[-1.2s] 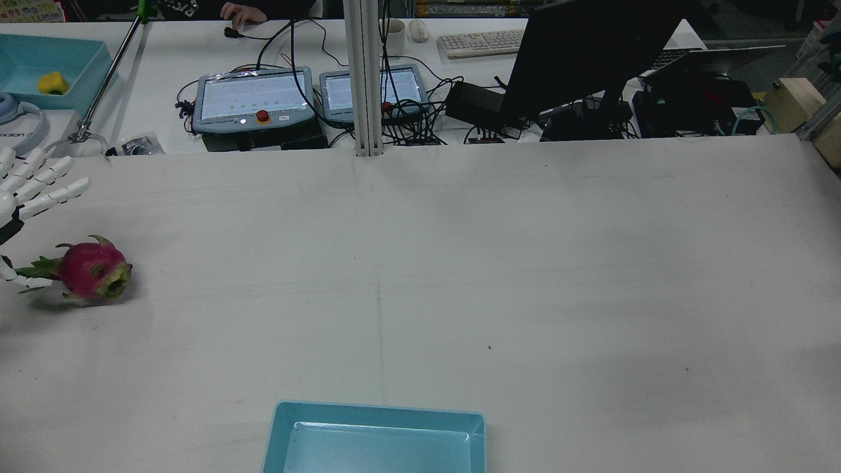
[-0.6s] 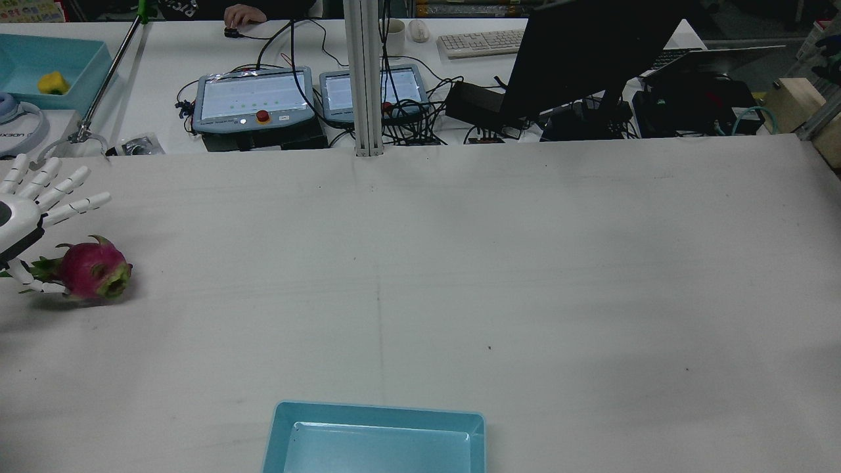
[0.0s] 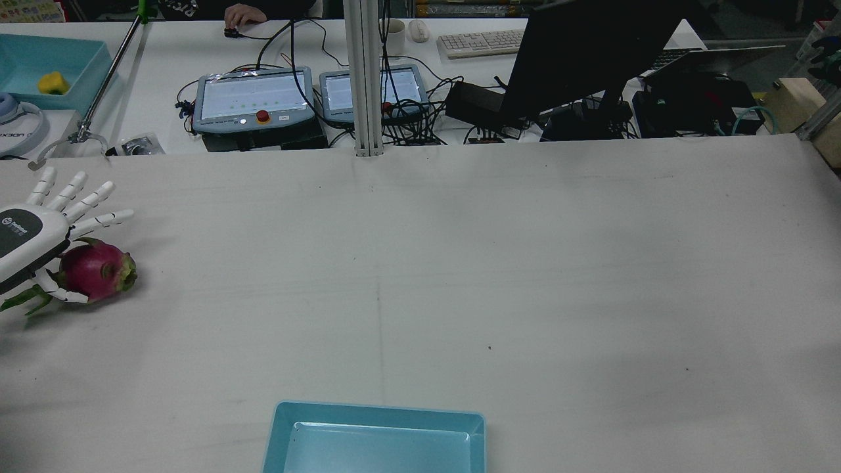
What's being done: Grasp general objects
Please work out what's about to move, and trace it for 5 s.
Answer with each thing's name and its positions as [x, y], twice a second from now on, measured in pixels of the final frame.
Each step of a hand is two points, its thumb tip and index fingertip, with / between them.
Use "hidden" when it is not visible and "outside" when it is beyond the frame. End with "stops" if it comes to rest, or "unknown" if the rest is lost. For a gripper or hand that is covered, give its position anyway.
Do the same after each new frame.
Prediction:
pink dragon fruit: [93, 272] [96, 268] [105, 267] [105, 264] [114, 255] [135, 253] [161, 277] [189, 302] [259, 354] [338, 419] [376, 460]
white robot hand: [88, 300]/[134, 213] [93, 301]/[122, 222] [107, 303]/[124, 239] [107, 298]/[121, 234] [117, 286]/[130, 225] [138, 287]/[156, 225] [156, 311]/[190, 248] [178, 338]/[226, 273] [244, 396]/[296, 325] [313, 453]/[375, 393] [338, 472]/[414, 438]

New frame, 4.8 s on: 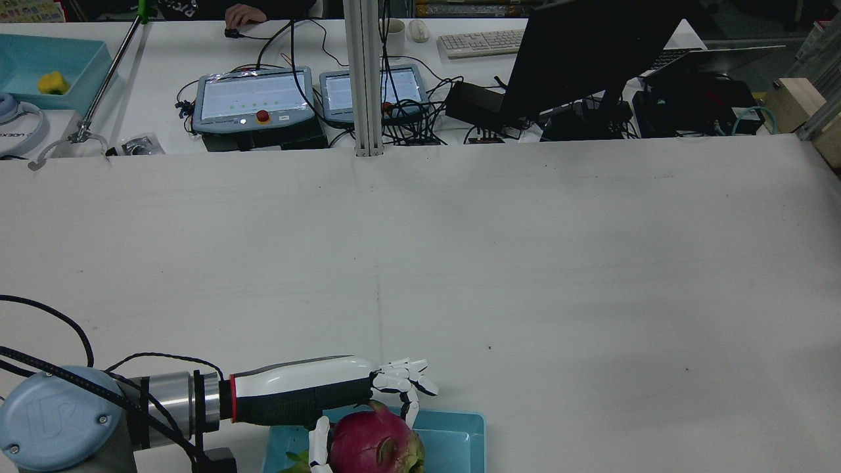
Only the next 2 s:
pink dragon fruit: [372, 449] [381, 472] [388, 472] [396, 471] [402, 470]
white robot hand: [336, 472]/[409, 427] [340, 472]/[420, 450] [271, 385]/[348, 358] [201, 297]/[274, 263] [141, 221]/[212, 183]

